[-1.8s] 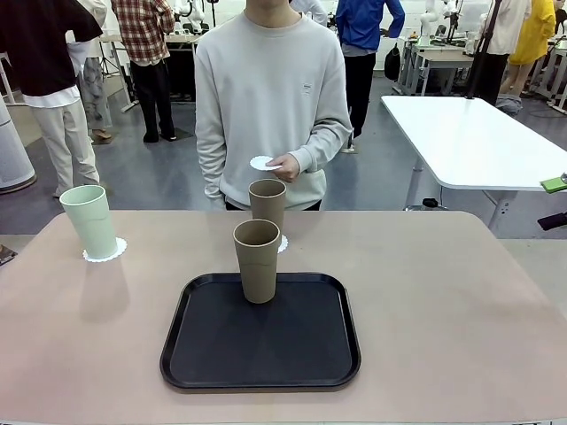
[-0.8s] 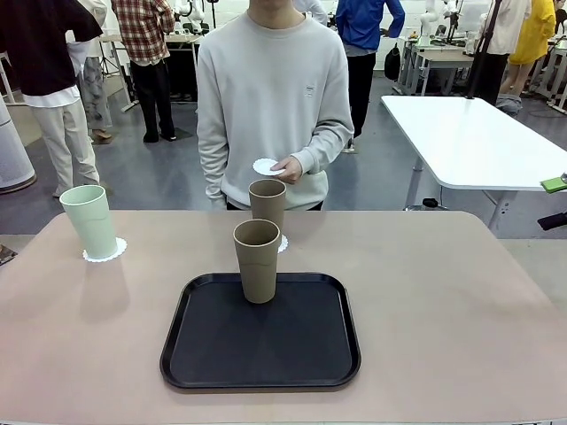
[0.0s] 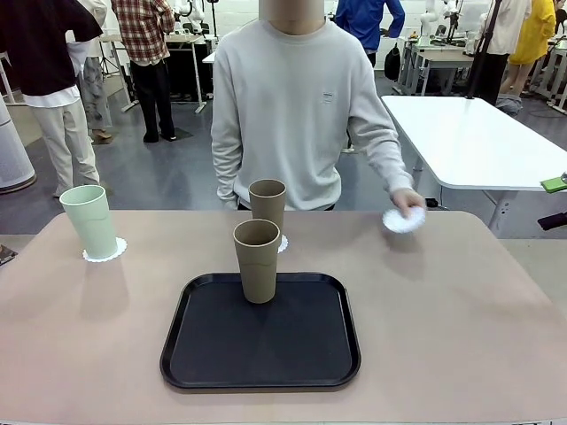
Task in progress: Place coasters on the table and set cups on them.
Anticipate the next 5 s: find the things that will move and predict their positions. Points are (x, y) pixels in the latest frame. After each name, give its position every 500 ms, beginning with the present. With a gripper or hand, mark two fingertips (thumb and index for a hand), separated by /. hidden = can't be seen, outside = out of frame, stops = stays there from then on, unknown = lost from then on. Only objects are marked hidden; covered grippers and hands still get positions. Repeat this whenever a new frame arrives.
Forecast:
white scalloped coaster: (404, 220) (448, 257) stops
hand: (407, 217)/(416, 219) (447, 252)/(461, 245) (444, 257)/(471, 253) (299, 200)/(299, 206) outside outside outside outside outside outside outside
robot's right gripper: (541, 225)/(543, 189) (541, 225)/(543, 189) (541, 225)/(543, 189) (541, 225)/(543, 189) (541, 225)/(543, 189) (536, 215)/(532, 184) (485, 158)/(467, 152) (409, 176)/(399, 193) (392, 188)/(384, 206) (381, 170)/(373, 189) (334, 151)/(327, 178)

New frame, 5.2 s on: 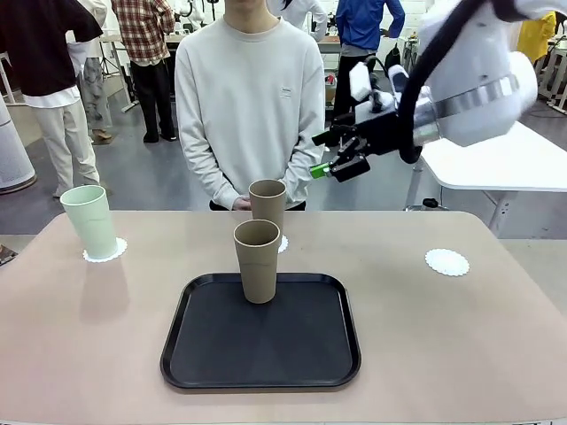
robot's right gripper: (316, 145)/(313, 174) (333, 196)/(345, 225) (317, 216)/(328, 242) (301, 232)/(309, 256) (293, 235)/(300, 259) (293, 236)/(301, 260) (284, 234)/(291, 260) (268, 247)/(275, 273) (267, 247)/(275, 272) (265, 251)/(276, 275) (263, 251)/(275, 274)

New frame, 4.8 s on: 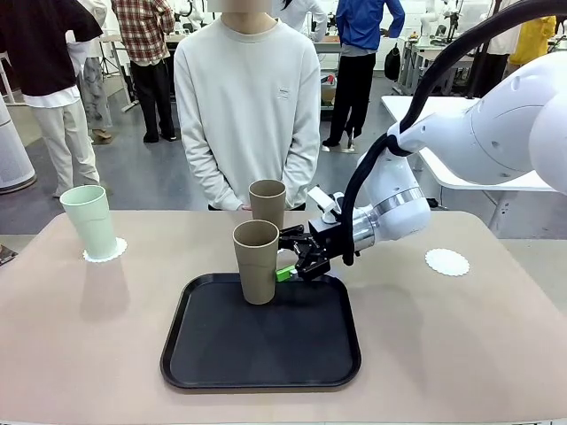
brown cup: (257, 260) (256, 260) (252, 260) (251, 263) (251, 263) (257, 258) (289, 228) (345, 197) (369, 188) (421, 188) (499, 181)
robot's right gripper: (264, 252)/(276, 275) (257, 251)/(270, 274) (250, 255)/(264, 277) (244, 259)/(259, 281) (238, 272)/(249, 287) (241, 268)/(255, 287) (265, 239)/(276, 262) (334, 199)/(340, 224) (351, 196)/(355, 218) (392, 196)/(396, 217) (485, 188)/(487, 204)

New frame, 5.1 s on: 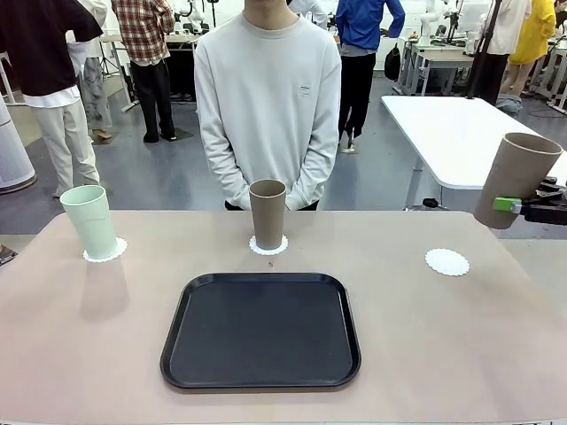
brown cup: (516, 179) (515, 178) (489, 180) (475, 188) (467, 201) (466, 216) (465, 216) (459, 222) (461, 228) (460, 230) (459, 232)
robot's right gripper: (490, 187)/(492, 202) (491, 186)/(493, 201) (473, 187)/(473, 201) (461, 193)/(461, 206) (447, 214)/(456, 227) (447, 223)/(460, 238) (446, 224)/(459, 239) (441, 227)/(451, 245) (441, 232)/(453, 250) (440, 235)/(452, 252) (439, 237)/(451, 254)

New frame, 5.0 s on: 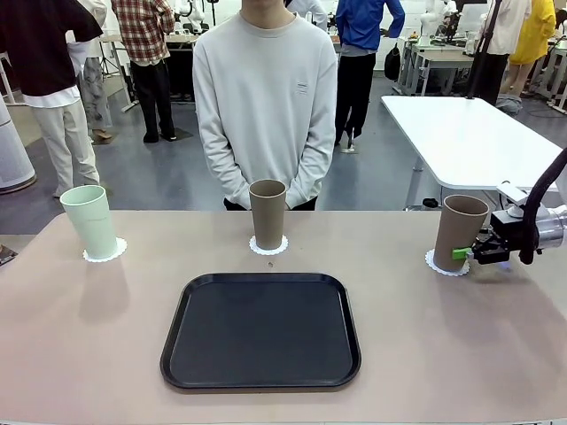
robot's right gripper: (439, 237)/(451, 254) (439, 236)/(453, 254) (438, 235)/(453, 254) (439, 239)/(456, 257) (445, 241)/(463, 259) (452, 241)/(470, 259) (455, 239)/(471, 258) (471, 242)/(486, 258) (503, 211)/(497, 220) (510, 206)/(490, 210) (515, 205)/(489, 205)

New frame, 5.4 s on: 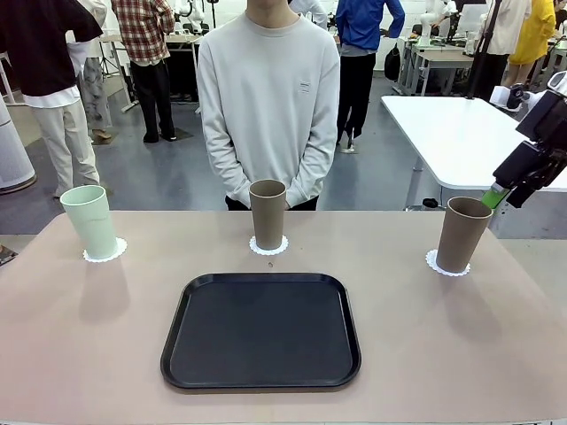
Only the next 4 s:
robot's right gripper: (511, 204)/(486, 204) (512, 204)/(487, 204) outside/(560, 208) outside outside outside outside outside outside

